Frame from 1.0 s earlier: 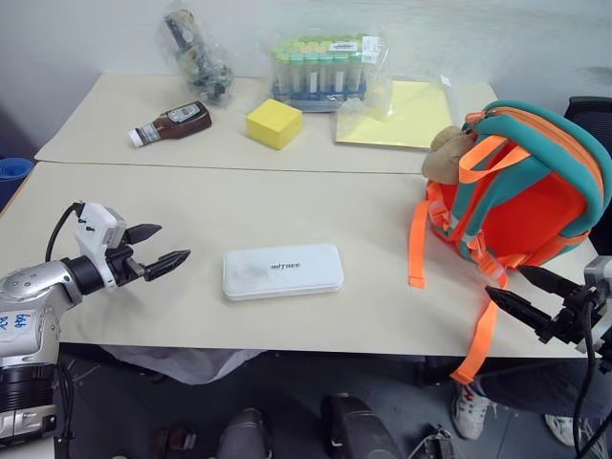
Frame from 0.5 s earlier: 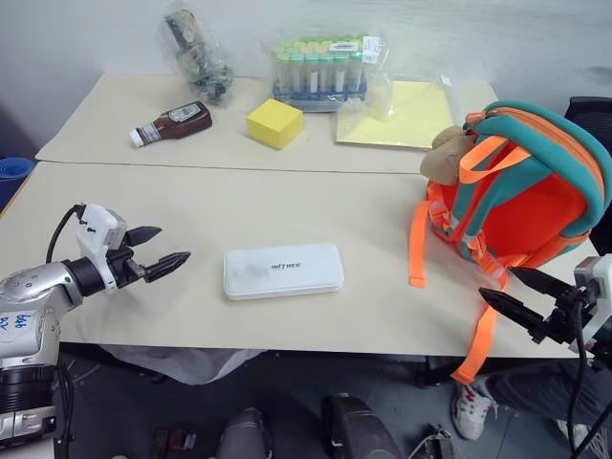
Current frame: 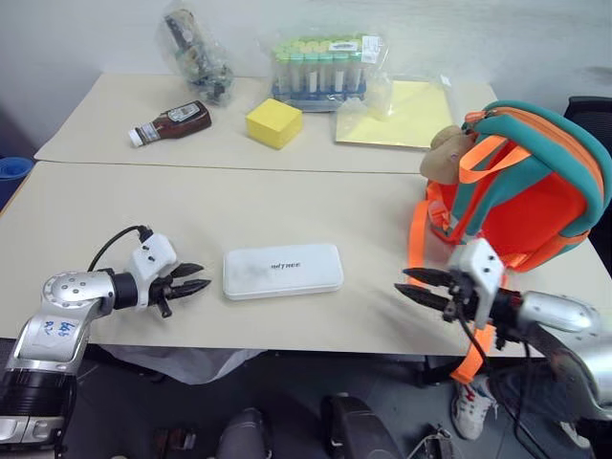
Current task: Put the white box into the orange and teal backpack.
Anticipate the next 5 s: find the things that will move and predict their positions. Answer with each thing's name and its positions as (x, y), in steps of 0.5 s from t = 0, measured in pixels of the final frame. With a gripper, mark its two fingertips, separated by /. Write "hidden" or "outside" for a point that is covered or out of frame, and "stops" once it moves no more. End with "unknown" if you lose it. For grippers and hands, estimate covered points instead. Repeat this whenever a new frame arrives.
white box: (283, 272) (283, 272) (292, 271) (298, 270) (298, 270) (302, 260) (299, 244) (302, 201) (303, 169) (288, 151) (287, 131)
orange and teal backpack: (520, 186) (520, 186) (520, 186) (520, 186) (520, 186) (520, 186) (520, 186) (522, 183) (524, 178) (507, 179) (471, 203)
beige plush keychain: (447, 156) (447, 156) (447, 156) (447, 156) (447, 156) (447, 156) (447, 156) (450, 151) (455, 144) (432, 148) (387, 190)
left gripper: (211, 281)/(204, 268) (223, 273)/(220, 269) (224, 268)/(216, 260) (227, 257)/(212, 247) (254, 257)/(245, 254) (291, 263)/(280, 260) (282, 253)/(273, 250) (287, 219)/(276, 217) (290, 193)/(278, 193) (278, 177)/(267, 178) (273, 163)/(263, 160)
right gripper: (394, 285)/(403, 271) (355, 262)/(358, 259) (357, 271)/(360, 268) (359, 279)/(361, 276) (359, 286)/(361, 283) (360, 286)/(361, 282) (365, 291)/(368, 288) (409, 243)/(414, 238) (439, 193)/(445, 188) (428, 197)/(434, 193) (407, 238)/(414, 236)

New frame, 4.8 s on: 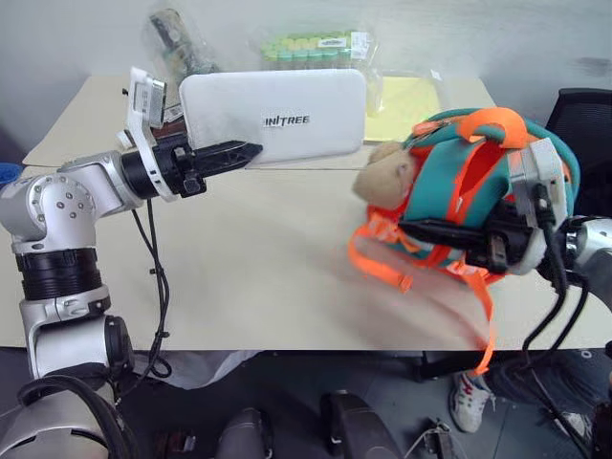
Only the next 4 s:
white box: (274, 117) (306, 154) (338, 184) hidden hidden hidden hidden hidden hidden
orange and teal backpack: (474, 196) (466, 213) (462, 221) (465, 221) (454, 217) (432, 209) (431, 209) (428, 212) (423, 213)
beige plush keychain: (385, 176) (388, 210) (386, 234) (376, 240) (357, 232) (333, 208) (322, 201) (303, 227) (291, 262)
left gripper: (263, 148)/(251, 150) (287, 184)/(280, 175) (316, 211)/(311, 192) (366, 229)/(364, 206) (368, 245)/(368, 212) (327, 236)/(326, 183) (345, 214)/(340, 172) (316, 230)/(315, 211) (295, 270)/(301, 256)
right gripper: (399, 225)/(405, 223) (420, 259)/(426, 256) (429, 276)/(435, 272) (416, 269)/(422, 266) (405, 265)/(409, 260) (398, 263)/(402, 258) (395, 261)/(399, 257) stops

